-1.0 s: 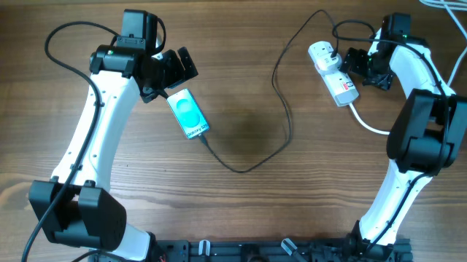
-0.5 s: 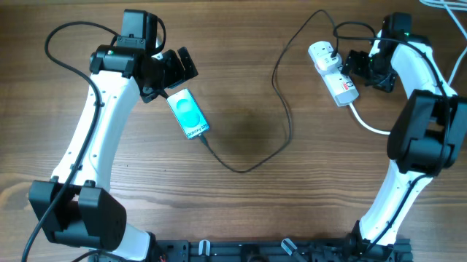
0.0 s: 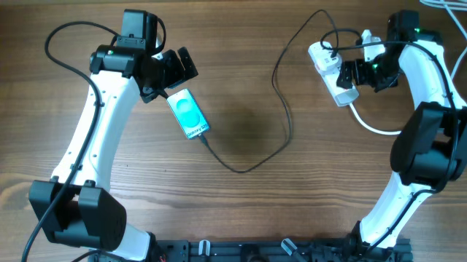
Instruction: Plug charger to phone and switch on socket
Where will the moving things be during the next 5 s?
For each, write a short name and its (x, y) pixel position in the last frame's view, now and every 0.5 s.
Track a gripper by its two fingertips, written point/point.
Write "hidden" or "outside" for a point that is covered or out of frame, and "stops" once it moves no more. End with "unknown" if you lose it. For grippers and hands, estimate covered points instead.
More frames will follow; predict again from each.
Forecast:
robot's left gripper: (161, 88)/(193, 71) (161, 88)/(193, 71) (160, 88)/(192, 70) (147, 83)/(182, 67) (151, 100)/(182, 88) (156, 147)/(180, 134) (143, 153)/(168, 141) (131, 142)/(164, 136) stops
robot's right gripper: (337, 84)/(368, 83) (340, 65)/(370, 60) (343, 49)/(374, 43) (343, 49)/(374, 43) (343, 48)/(374, 43) (343, 48)/(374, 43) (343, 48)/(374, 43) (343, 48)/(374, 43) (343, 48)/(374, 43) (343, 49)/(374, 43) outside

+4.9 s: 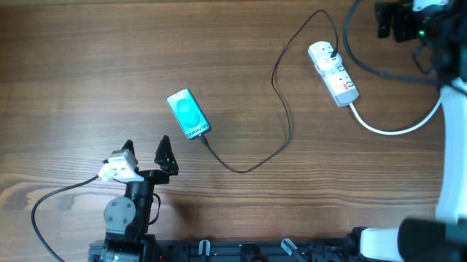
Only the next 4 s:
robot's right gripper: (379, 3)/outside (376, 31)/(425, 16) (327, 101)/(361, 92) (321, 138)/(352, 138) (316, 148)/(349, 145) (320, 141)/(359, 130) stops

